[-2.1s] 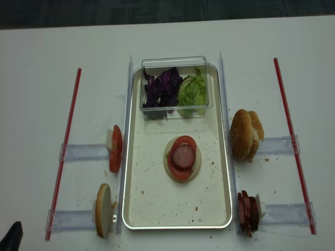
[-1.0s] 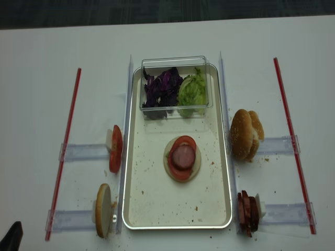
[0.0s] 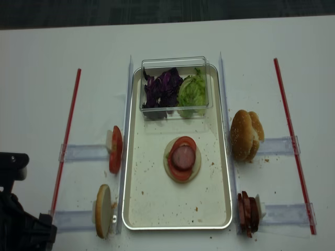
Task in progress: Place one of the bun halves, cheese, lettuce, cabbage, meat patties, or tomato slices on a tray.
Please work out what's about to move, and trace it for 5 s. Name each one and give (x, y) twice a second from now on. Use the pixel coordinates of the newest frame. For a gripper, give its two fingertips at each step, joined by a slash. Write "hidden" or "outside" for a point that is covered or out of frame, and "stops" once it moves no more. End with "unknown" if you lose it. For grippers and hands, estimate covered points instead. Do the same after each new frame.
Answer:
black robot gripper: (24, 247)/(50, 249) (36, 184)/(65, 185) (48, 120)/(79, 121) (72, 85)/(103, 88) (104, 68)/(133, 75) (145, 79)/(170, 88) (150, 90)/(170, 98) (151, 91)/(170, 97) (152, 90)/(170, 97) (157, 94)/(167, 98) (159, 85)/(163, 87)

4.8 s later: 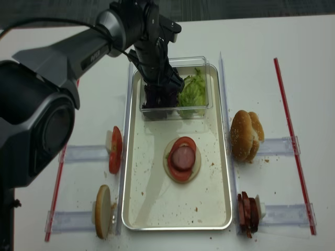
purple cabbage piece: hidden (160, 73) (157, 74) (149, 97) (145, 118) (157, 130) (177, 139) (179, 147) (181, 154) stops
black robot gripper: (160, 95)/(164, 96) (158, 71)/(162, 72) (155, 74)/(159, 75) (146, 97)/(150, 99) (142, 118)/(145, 120) (153, 130)/(157, 132) (173, 142)/(177, 143) (175, 148)/(179, 150) (177, 154)/(181, 156) (175, 154)/(184, 158) (172, 154)/(187, 161)

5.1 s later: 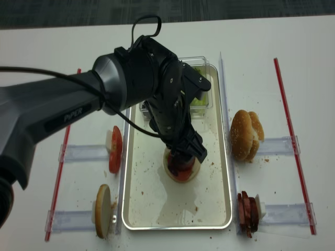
black robot gripper: (172, 154)/(187, 162) (166, 123)/(186, 132) (118, 94)/(141, 101) (59, 81)/(89, 86) (44, 92)/(75, 94) (28, 102)/(61, 103) (17, 160)/(48, 160) (6, 225)/(36, 224) (14, 244)/(37, 241) (19, 227)/(27, 227) (20, 223)/(24, 223)

